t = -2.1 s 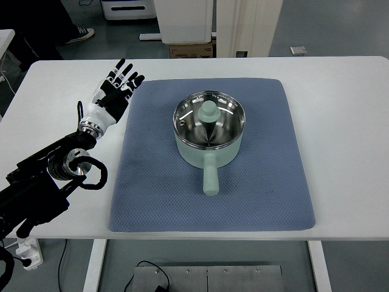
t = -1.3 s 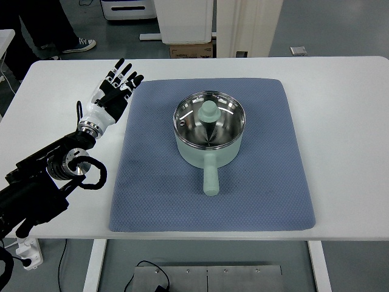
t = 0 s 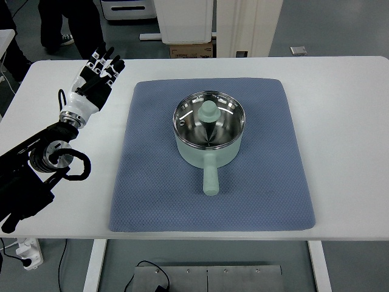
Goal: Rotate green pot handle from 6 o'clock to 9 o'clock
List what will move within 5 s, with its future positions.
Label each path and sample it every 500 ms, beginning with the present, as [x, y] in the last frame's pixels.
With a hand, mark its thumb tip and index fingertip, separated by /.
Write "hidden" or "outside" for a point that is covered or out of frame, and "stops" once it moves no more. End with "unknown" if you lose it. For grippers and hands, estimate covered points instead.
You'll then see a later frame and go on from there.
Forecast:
black and white robot hand: [123, 62]/[103, 44] [114, 23]/[95, 0] outside [195, 29]/[210, 0] [228, 119]/[297, 46] [234, 193]/[327, 141] [225, 215]/[314, 189] [213, 209]/[290, 194] [196, 217]/[266, 212] [185, 210]/[253, 208] [172, 203]/[239, 203]

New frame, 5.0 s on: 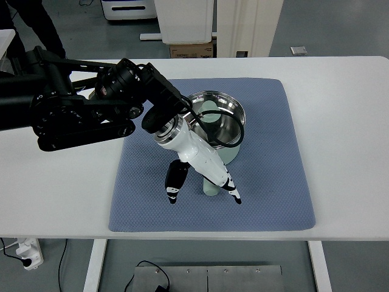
green pot with glass lid: [209, 133] [209, 133] [209, 133] [206, 134] [202, 133] [199, 132] [192, 129] [187, 125] stops
black and white robot hand: [173, 203]/[239, 203] [170, 204]/[236, 207] [170, 203]/[235, 207] [157, 202]/[219, 205] [141, 193]/[202, 196] [130, 184]/[190, 187] [114, 176]/[173, 176] [104, 160]/[162, 156] [116, 172]/[176, 165] [135, 195]/[200, 186] [185, 168]/[245, 134]

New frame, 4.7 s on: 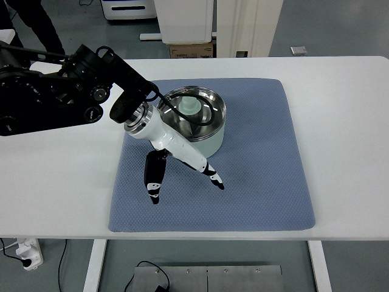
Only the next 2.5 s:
black and white robot hand: [156, 203]/[223, 189] [206, 144]/[260, 96] [169, 84]/[185, 42] [135, 39]/[118, 5] [138, 51]/[116, 25] [142, 63]/[118, 41]

